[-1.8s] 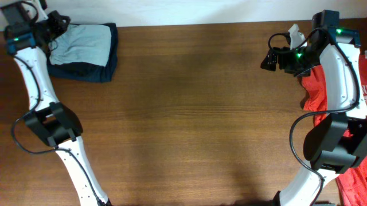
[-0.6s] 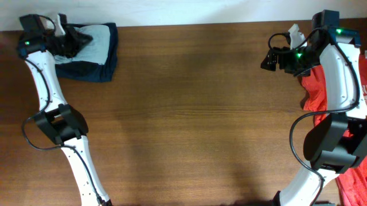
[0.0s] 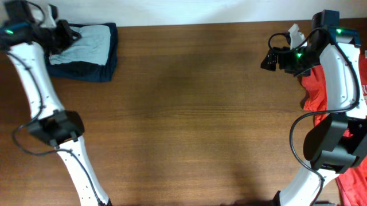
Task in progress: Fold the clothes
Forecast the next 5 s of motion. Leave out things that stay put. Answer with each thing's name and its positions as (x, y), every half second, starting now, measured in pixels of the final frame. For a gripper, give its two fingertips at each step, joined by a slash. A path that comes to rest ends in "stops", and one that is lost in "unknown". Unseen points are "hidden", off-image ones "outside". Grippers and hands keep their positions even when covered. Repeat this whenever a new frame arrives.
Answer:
robot's left gripper: (81, 37)/(81, 37) (58, 31)/(58, 31) (75, 33)/(75, 33) (81, 94)/(83, 93) (77, 118)/(108, 107) (77, 118)/(108, 107) (80, 122)/(110, 108) (95, 138)/(119, 125) (89, 147)/(111, 132) (82, 144)/(107, 131) (82, 135)/(113, 130)

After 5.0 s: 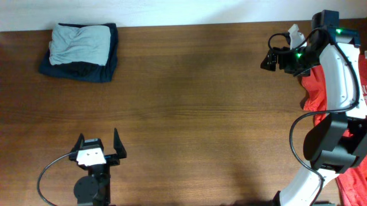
robot's right gripper: (261, 66)/(284, 70) (261, 66)/(284, 70) (261, 66)/(284, 70) (261, 66)/(284, 70) (238, 63)/(266, 53) (248, 93)/(281, 69) (260, 142)/(295, 112) (245, 135)/(277, 113) (245, 130)/(275, 115) (250, 124)/(280, 117) (255, 125)/(284, 123)

